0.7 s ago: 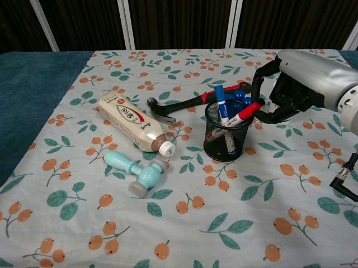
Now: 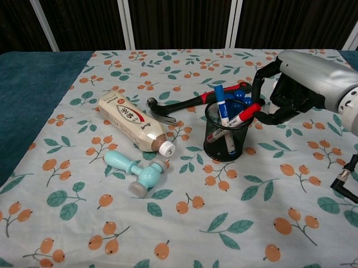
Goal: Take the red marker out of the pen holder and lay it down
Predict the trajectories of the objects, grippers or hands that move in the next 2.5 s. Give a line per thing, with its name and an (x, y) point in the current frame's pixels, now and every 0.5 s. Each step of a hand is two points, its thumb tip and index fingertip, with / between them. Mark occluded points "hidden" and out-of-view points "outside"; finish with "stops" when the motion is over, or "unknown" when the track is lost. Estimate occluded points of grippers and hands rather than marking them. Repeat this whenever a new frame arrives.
red marker: (234, 122) (235, 123) (257, 76) (331, 76) (329, 128) (333, 153)
five-fingered robot hand: (255, 114)/(256, 102) (256, 114)/(256, 102) (288, 64)/(289, 50) outside outside outside

